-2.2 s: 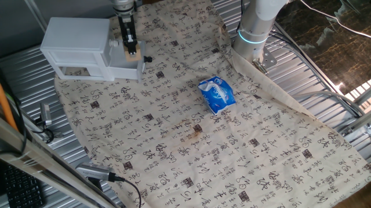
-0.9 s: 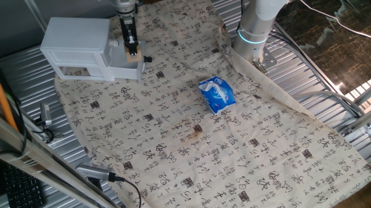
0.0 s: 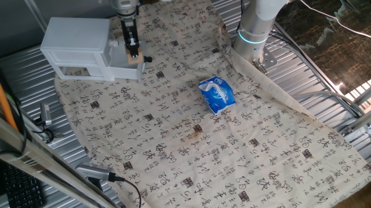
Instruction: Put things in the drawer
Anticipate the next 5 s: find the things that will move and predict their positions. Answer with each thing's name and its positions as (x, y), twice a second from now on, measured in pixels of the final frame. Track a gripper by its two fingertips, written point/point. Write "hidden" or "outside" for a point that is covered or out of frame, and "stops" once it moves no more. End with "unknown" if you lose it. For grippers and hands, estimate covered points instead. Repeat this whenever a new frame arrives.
wooden block: (135, 56) (137, 54) (148, 58) (149, 59) (150, 59) (151, 58) (154, 54) (158, 50) (156, 44) (151, 33) (143, 36)
gripper: (136, 59)/(133, 49) (139, 57)/(137, 48) (150, 60)/(145, 50) (154, 61)/(145, 52) (157, 60)/(144, 55) (158, 56)/(144, 58) (159, 52)/(148, 59) (160, 45)/(153, 55) (157, 38)/(153, 48) (151, 27)/(148, 38) (144, 31)/(141, 41)

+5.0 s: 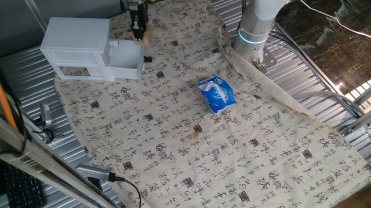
wooden block: (143, 36) (141, 38) (138, 40) (136, 43) (134, 44) (133, 46) (132, 47) stops
gripper: (144, 31)/(141, 41) (142, 34)/(139, 44) (139, 36)/(136, 46) (137, 38)/(135, 49) (136, 40)/(133, 50) (134, 41)/(132, 51) (134, 43)/(131, 53) stops

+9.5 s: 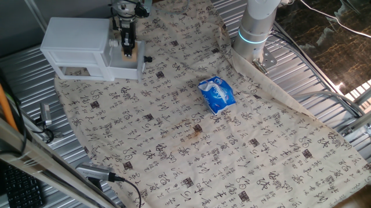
wooden block: (130, 52) (130, 52) (130, 52) (130, 52) (130, 52) (130, 52) (130, 53) (130, 53) (130, 56) (130, 59) (129, 62)

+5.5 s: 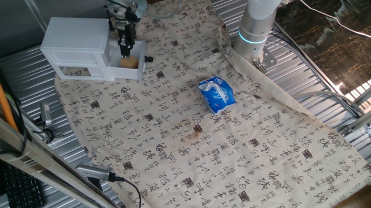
gripper: (133, 45)/(128, 59) (133, 46)/(128, 56) (136, 45)/(128, 54) (145, 42)/(134, 50) (154, 43)/(145, 44) (157, 44)/(152, 43) (160, 49)/(158, 48) (160, 53)/(160, 53) (161, 53)/(161, 53) (159, 56)/(159, 56) (156, 56)/(156, 56)

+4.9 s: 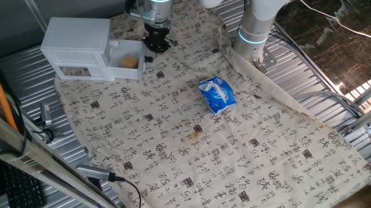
gripper: (156, 56)/(156, 56) (155, 56)/(155, 56) (153, 58)/(153, 58) (151, 57)/(151, 57) (149, 57)/(149, 57) stops

